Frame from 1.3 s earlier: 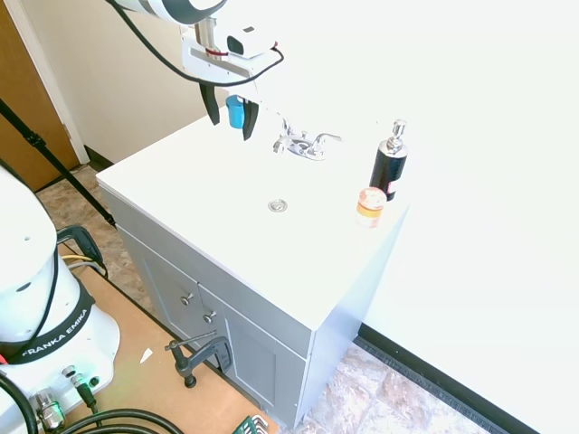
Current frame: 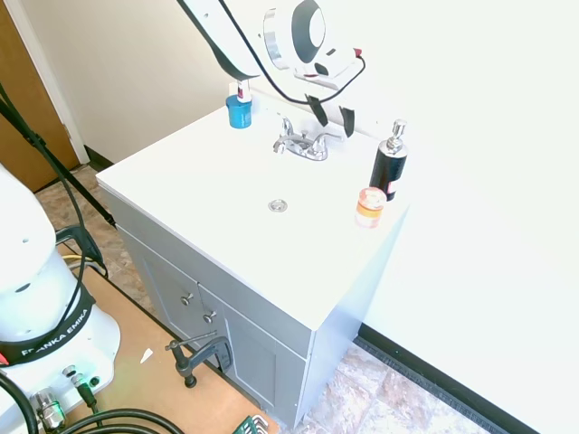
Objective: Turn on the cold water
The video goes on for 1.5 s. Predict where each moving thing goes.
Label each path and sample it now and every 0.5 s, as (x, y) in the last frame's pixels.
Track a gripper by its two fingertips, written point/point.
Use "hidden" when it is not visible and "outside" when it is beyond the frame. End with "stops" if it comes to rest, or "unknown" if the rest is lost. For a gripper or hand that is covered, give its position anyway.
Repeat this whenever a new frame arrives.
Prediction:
gripper: (351, 123)/(328, 114) (364, 133)/(342, 125) (352, 143)/(330, 134) (331, 125)/(310, 113)

